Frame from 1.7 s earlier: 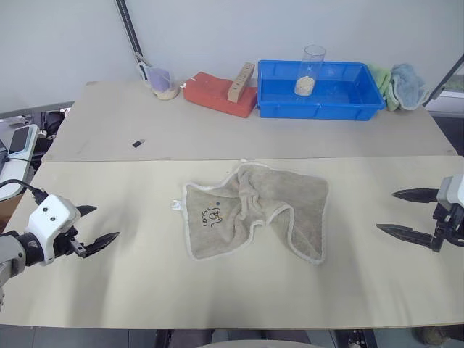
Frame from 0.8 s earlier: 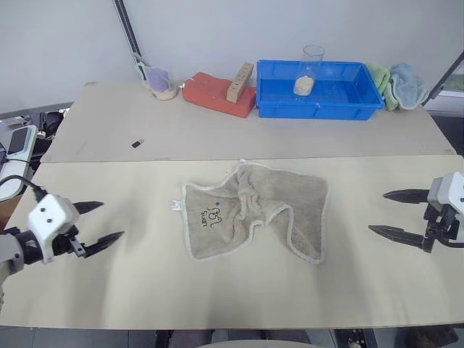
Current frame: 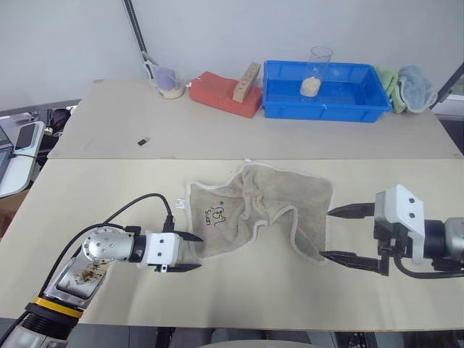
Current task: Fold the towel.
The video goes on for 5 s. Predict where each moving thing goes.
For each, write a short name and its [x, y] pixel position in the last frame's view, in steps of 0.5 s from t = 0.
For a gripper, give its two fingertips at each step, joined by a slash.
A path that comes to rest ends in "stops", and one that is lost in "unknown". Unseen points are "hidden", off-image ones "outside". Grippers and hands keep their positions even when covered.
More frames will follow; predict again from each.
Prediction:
beige towel with white trim: [257, 210] [257, 209] [258, 207] [264, 200] [269, 165] [262, 159] [251, 207] [250, 198] [247, 194] stops
left gripper: [204, 241]/[202, 265] [202, 243]/[202, 255] [198, 242]/[199, 246] [185, 207]/[186, 211] [161, 142]/[162, 145] [144, 161]/[146, 164] [146, 218]/[150, 222] [157, 182]/[160, 185] [147, 173]/[163, 186] [166, 173]/[179, 197] [191, 177]/[198, 210]
right gripper: [327, 213]/[319, 253] [317, 230]/[309, 262] [314, 242]/[307, 260] [338, 218]/[335, 222] [378, 154]/[377, 157] [378, 165]/[376, 169] [358, 221]/[354, 225] [349, 183]/[347, 186] [364, 160]/[345, 173] [360, 167]/[343, 180] [349, 183]/[341, 192]

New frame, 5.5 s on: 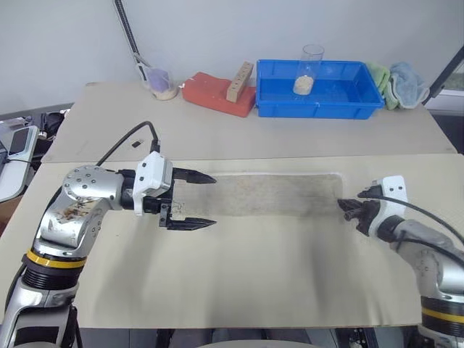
beige towel with white trim: [246, 194] [235, 193] [228, 193] [223, 193] [223, 193] [231, 192] [250, 190] [259, 189] [258, 190] [255, 190] [262, 187]
left gripper: [217, 181]/[217, 223] [198, 177]/[206, 212] [179, 172]/[197, 200] [168, 184]/[184, 197] [167, 204]/[171, 203] [182, 190]/[185, 192] [235, 177]/[238, 180] [276, 177]/[284, 192] [250, 160]/[264, 194] [227, 172]/[231, 212] [199, 180]/[201, 222]
right gripper: [338, 199]/[339, 204] [302, 179]/[297, 189] [267, 177]/[254, 194] [247, 170]/[232, 195] [249, 163]/[240, 195] [264, 167]/[257, 201] [299, 178]/[289, 211] [320, 185]/[305, 215] [317, 173]/[300, 196] [290, 180]/[282, 190] [287, 183]/[283, 188]

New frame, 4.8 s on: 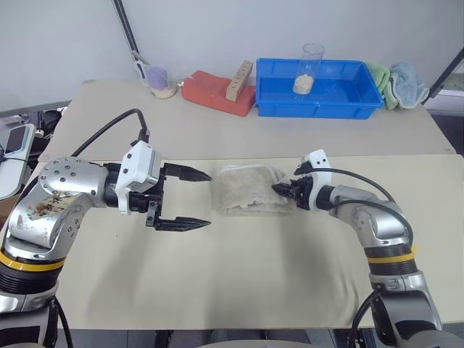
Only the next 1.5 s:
beige towel with white trim: [254, 190] [274, 183] [295, 175] [307, 171]
left gripper: [212, 179]/[212, 223] [180, 181]/[185, 220] [148, 184]/[159, 218] [128, 185]/[144, 217]
right gripper: [274, 185]/[272, 187] [307, 179]/[301, 190] [340, 174]/[329, 194] [360, 170]/[347, 196]

